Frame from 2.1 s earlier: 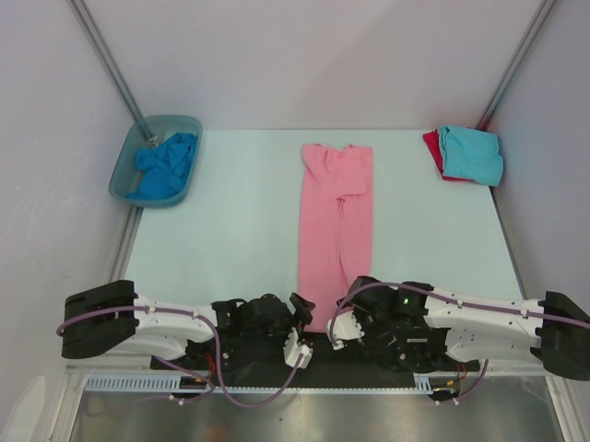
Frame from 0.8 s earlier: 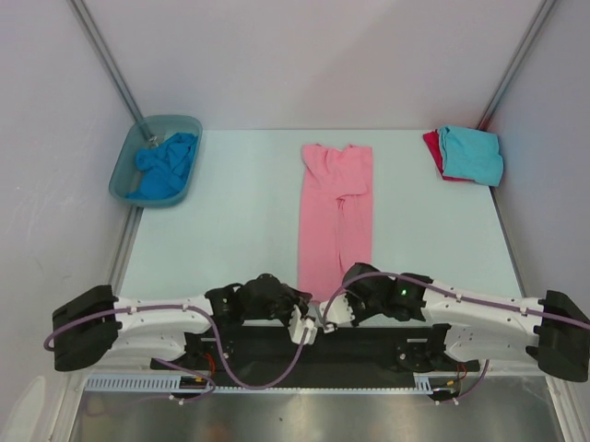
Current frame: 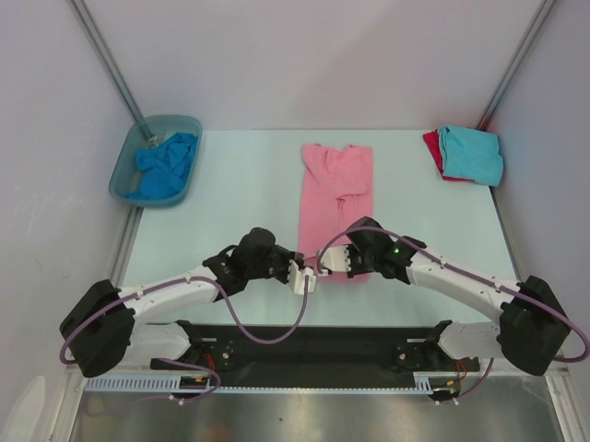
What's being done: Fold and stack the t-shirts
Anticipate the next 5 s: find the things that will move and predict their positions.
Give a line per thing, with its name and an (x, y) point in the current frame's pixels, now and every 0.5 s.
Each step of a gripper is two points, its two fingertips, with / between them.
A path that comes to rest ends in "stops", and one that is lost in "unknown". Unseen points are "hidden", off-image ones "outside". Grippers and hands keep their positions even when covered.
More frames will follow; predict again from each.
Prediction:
robot's left gripper: (303, 257)/(303, 257) (311, 235)/(311, 235) (314, 218)/(314, 218) (313, 205)/(313, 205) (310, 199)/(310, 202) (303, 166)/(307, 194) (296, 168)/(302, 196) (293, 171)/(299, 199) (294, 169)/(300, 197) (293, 169)/(299, 197) (289, 179)/(292, 208)
robot's right gripper: (361, 255)/(361, 255) (356, 229)/(356, 229) (361, 217)/(361, 217) (360, 204)/(360, 204) (358, 208)/(359, 193) (355, 200)/(361, 173) (369, 185)/(369, 185) (365, 194)/(365, 194) (358, 202)/(358, 202) (365, 195)/(365, 195) (368, 208)/(378, 191)

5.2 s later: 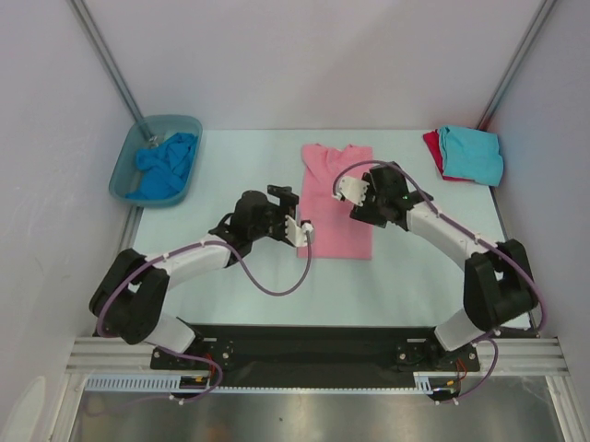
pink t-shirt: (336, 203) (336, 203) (336, 203) (336, 203) (336, 203) (336, 203) (336, 199) (337, 189) (337, 186) (337, 177) (337, 176)
robot's left gripper: (291, 189)/(291, 218) (230, 161)/(253, 182) (181, 178)/(211, 189) (178, 172)/(208, 181) (175, 164)/(206, 172) (174, 160)/(205, 168) (173, 150)/(205, 158) (173, 139)/(205, 147) stops
robot's right gripper: (373, 215)/(381, 192) (347, 248)/(347, 223) (338, 263)/(337, 239) (330, 260)/(330, 237) (329, 259)/(329, 235) (335, 262)/(335, 238) (333, 249)/(333, 249) (332, 217)/(332, 217) (340, 190)/(340, 190) (336, 153)/(336, 153) (335, 155)/(335, 155)

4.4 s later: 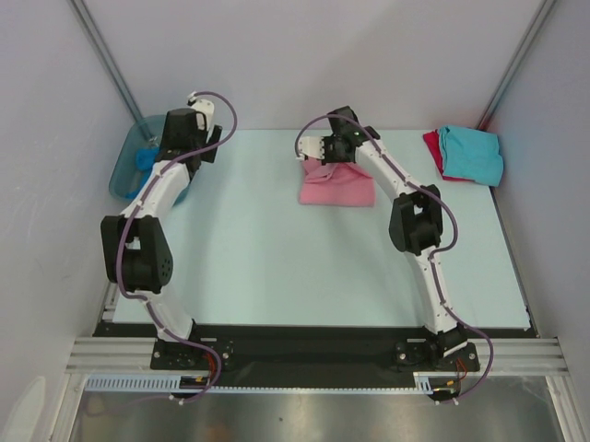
robot's right gripper: (336, 154)/(336, 154) (335, 155)/(335, 155) (338, 158)/(338, 132) (341, 144)/(345, 118) (350, 125)/(360, 102) (353, 152)/(353, 152) (340, 189)/(340, 189) (324, 164)/(324, 164) (326, 141)/(326, 141) (304, 123)/(304, 123) (344, 147)/(344, 147)

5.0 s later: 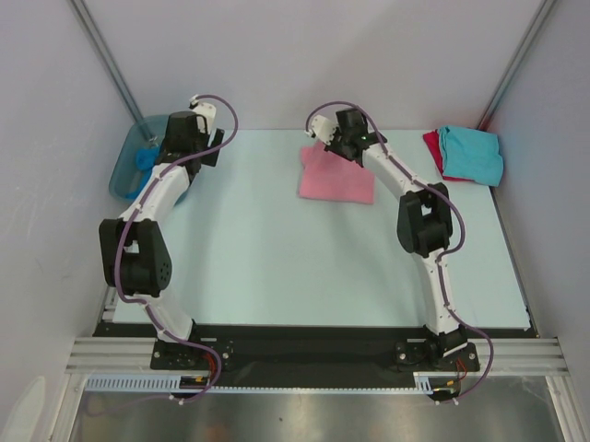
robot's left gripper: (178, 144)/(209, 152) (180, 144)/(210, 152) (182, 150)/(211, 159) (182, 150)/(211, 159) (182, 150)/(211, 159) (183, 148)/(213, 157) (185, 146)/(214, 156) (186, 147)/(215, 156) (186, 147)/(215, 156) (189, 140)/(217, 154) (212, 138)/(237, 159)
robot's right gripper: (345, 149)/(345, 149) (332, 161)/(332, 161) (320, 158)/(320, 158) (315, 159)/(315, 159) (313, 157)/(313, 157) (323, 134)/(323, 134) (355, 143)/(355, 143) (349, 155)/(350, 149) (365, 151)/(373, 127) (373, 144)/(392, 123) (371, 176)/(392, 170)

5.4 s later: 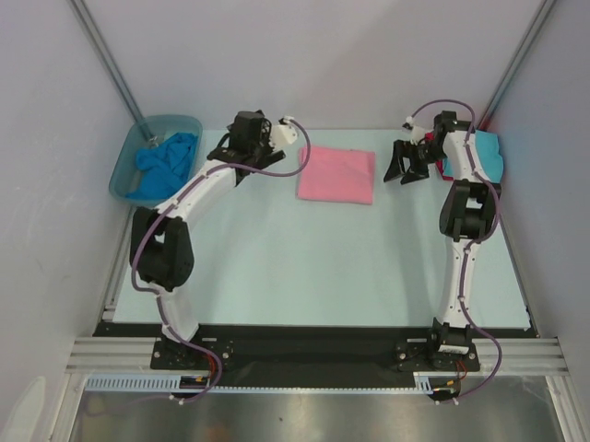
pink t-shirt: (336, 175) (336, 175) (336, 175) (336, 175) (336, 175) (336, 175) (337, 175) (338, 175) (351, 174) (373, 175) (389, 177)
robot's left gripper: (244, 129)/(259, 155) (275, 128)/(283, 155) (264, 155)/(282, 171) (277, 192)/(290, 189) (275, 183)/(288, 181) (248, 160)/(268, 165) (205, 145)/(228, 152) (191, 139)/(217, 149) (185, 128)/(212, 140) (184, 125)/(211, 137) (184, 122)/(211, 134)
robot's right gripper: (384, 181)/(400, 183) (381, 187)/(393, 190) (392, 166)/(415, 160) (387, 156)/(409, 135) (364, 162)/(382, 138) (347, 156)/(347, 156) (331, 173)/(331, 173) (335, 180)/(335, 180) (355, 178)/(355, 178) (380, 179)/(380, 179) (405, 185)/(405, 185)

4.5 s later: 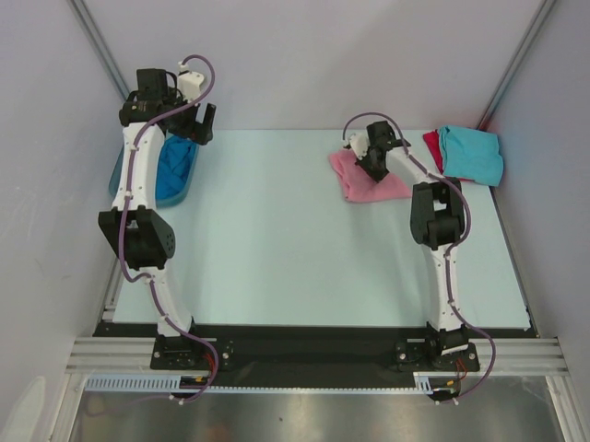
pink t-shirt: (372, 175) (388, 177) (403, 178) (407, 179) (407, 179) (407, 179) (407, 179) (407, 179) (407, 179) (408, 179) (412, 176)
robot's left gripper: (184, 125)/(211, 137) (184, 122)/(211, 134) (185, 130)/(211, 143) (189, 145)/(213, 160) (187, 142)/(211, 157) (182, 132)/(207, 149) (178, 122)/(204, 140) (178, 119)/(204, 136) (176, 113)/(202, 131) (174, 110)/(201, 128) (172, 105)/(199, 123)
robot's right gripper: (378, 178)/(378, 178) (404, 184)/(404, 184) (340, 176)/(358, 154) (350, 203)/(366, 182) (355, 200)/(371, 178) (370, 198)/(386, 177) (370, 197)/(385, 177) (364, 195)/(378, 177) (367, 195)/(381, 178) (381, 193)/(381, 193) (384, 187)/(384, 187)

